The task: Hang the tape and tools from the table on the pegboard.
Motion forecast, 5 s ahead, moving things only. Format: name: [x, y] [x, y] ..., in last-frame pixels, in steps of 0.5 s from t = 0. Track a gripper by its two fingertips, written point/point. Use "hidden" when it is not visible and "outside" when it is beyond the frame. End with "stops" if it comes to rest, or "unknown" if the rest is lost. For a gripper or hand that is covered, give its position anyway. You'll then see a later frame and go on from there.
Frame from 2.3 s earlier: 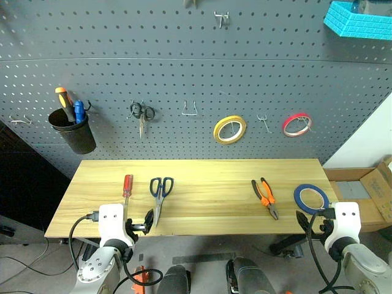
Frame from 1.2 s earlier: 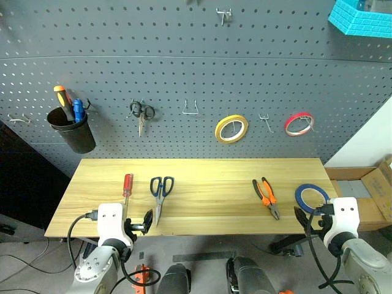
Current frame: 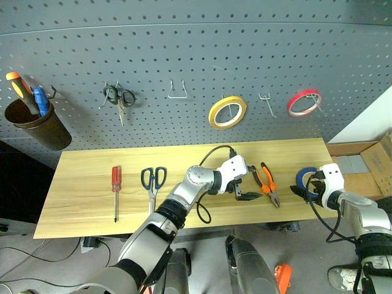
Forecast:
blue tape roll: [312, 183] [312, 181] [309, 185] [299, 174] [284, 152] [268, 129] [264, 128] [258, 128] [259, 124] [257, 118] [257, 113]
orange and black pliers: [266, 184] [267, 183] [266, 182] [264, 183] [263, 187] [261, 190] [260, 190] [259, 190] [260, 189] [262, 186] [263, 183]
red-handled screwdriver: [116, 190] [114, 189] [114, 190] [115, 193] [117, 195] [119, 198] [118, 199] [119, 200] [118, 198] [116, 195] [115, 193]
left gripper: [254, 168]/[263, 195] [265, 168]/[273, 195] [256, 176]/[265, 204] [240, 174]/[252, 199] [226, 162]/[242, 183] [213, 151]/[233, 167] [212, 150]/[232, 166] [213, 150]/[233, 166] [211, 164]/[229, 182] [207, 182]/[222, 204] [203, 196]/[216, 220]
right gripper: [290, 186]/[315, 174] [296, 185]/[311, 178] [297, 195]/[303, 190] [285, 189]/[291, 184] [270, 168]/[276, 163] [254, 148]/[261, 142] [251, 145]/[256, 139] [247, 154]/[260, 139] [248, 171]/[266, 152] [250, 176]/[267, 158] [252, 178]/[266, 162]

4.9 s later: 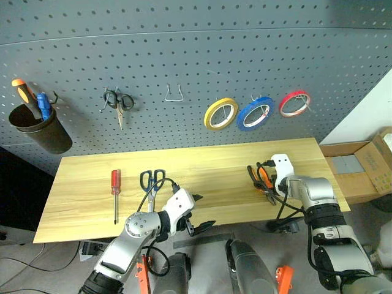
blue tape roll: [255, 113] [260, 111] [261, 109] [265, 111] [274, 113] [280, 114] [278, 113] [276, 113] [272, 113] [266, 113] [266, 113]
orange and black pliers: [263, 183] [263, 182] [260, 183] [220, 125] [199, 49] [196, 48] [193, 79] [193, 81] [196, 84] [192, 85] [190, 86]
blue-handled scissors: [152, 190] [150, 189] [150, 188] [153, 186] [159, 184] [161, 183] [159, 184] [159, 184] [159, 185] [157, 185] [155, 186]
red-handled screwdriver: [115, 193] [113, 191] [113, 190] [116, 189] [122, 185] [124, 185] [123, 186] [123, 186] hidden [121, 185] [120, 187]
left gripper: [203, 197]/[216, 221] [202, 195]/[217, 218] [202, 192]/[217, 215] [178, 180]/[202, 195] [146, 133]/[179, 141] [140, 108]/[173, 115] [146, 110]/[178, 118] [147, 119]/[177, 126] [144, 153]/[172, 156] [141, 191]/[164, 191] [146, 193]/[159, 193]
right gripper: [252, 180]/[268, 163] [251, 175]/[263, 162] [250, 176]/[262, 168] [209, 122]/[226, 110] [186, 39]/[213, 32] [182, 37]/[212, 29] [176, 79]/[206, 64] [183, 97]/[214, 75] [206, 150]/[225, 122] [205, 209]/[211, 175] [201, 217]/[205, 183]

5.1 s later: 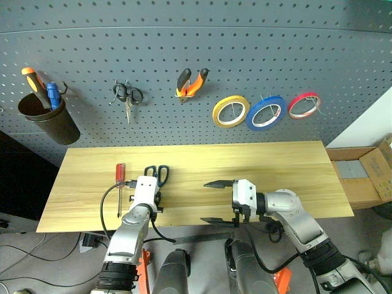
blue tape roll: [266, 113] [269, 113] [267, 116] [264, 123] [264, 127] [265, 126] [265, 126] [263, 127] [262, 127] [263, 126] [265, 118]
orange and black pliers: [190, 86] [190, 85] [192, 88] [195, 96] [196, 100] [195, 100] [195, 100] [194, 100] [194, 100] [194, 100] [190, 91]
blue-handled scissors: [155, 186] [160, 184] [169, 173] [153, 137] [140, 120] [138, 123] [138, 126] [141, 128] [143, 123] [141, 119] [130, 112]
left gripper: [147, 193]/[158, 193] [156, 191]/[160, 192] [163, 181]/[167, 183] [146, 149]/[152, 151] [136, 135]/[143, 137] [136, 139]/[143, 140] [137, 143]/[144, 143] [133, 139]/[148, 140] [126, 153]/[154, 154] [117, 179]/[151, 180] [104, 185]/[135, 185]
right gripper: [200, 218]/[203, 185] [204, 211]/[210, 179] [211, 192]/[222, 161] [208, 166]/[225, 134] [205, 153]/[223, 122] [205, 151]/[223, 120] [205, 151]/[223, 120] [205, 151]/[223, 120] [207, 154]/[225, 123] [203, 165]/[220, 137] [189, 177]/[205, 148]

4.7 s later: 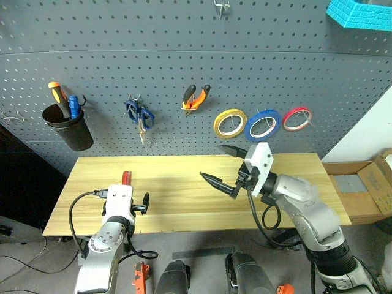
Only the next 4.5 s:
blue tape roll: [263, 126] [266, 113] [270, 105] [268, 105] [274, 110] [275, 118] [281, 119] [277, 118] [274, 119] [274, 121]
orange and black pliers: [194, 99] [187, 85] [185, 75] [185, 76] [194, 78] [202, 86] [209, 86] [205, 86] [203, 87] [203, 89]
blue-handled scissors: [140, 118] [123, 108] [118, 100] [119, 100] [126, 100] [140, 104] [146, 103] [143, 104] stops
red-handled screwdriver: [125, 192] [118, 187] [114, 184] [105, 186] [87, 154] [18, 64] [44, 40] [54, 54] hidden [44, 91]
left gripper: [114, 192]/[148, 192] [97, 181]/[127, 181] [103, 168]/[125, 168] [101, 171]/[107, 171] [84, 141]/[93, 142] [9, 44]/[24, 46] [36, 28]/[49, 28] [43, 40]/[56, 40] [26, 55]/[56, 52] [56, 91]/[105, 90]
right gripper: [200, 172]/[217, 145] [182, 180]/[197, 150] [169, 180]/[184, 149] [173, 179]/[187, 148] [175, 161]/[192, 132] [150, 112]/[176, 83] [149, 103]/[176, 77] [151, 104]/[179, 79] [150, 108]/[178, 83] [181, 138]/[202, 113]

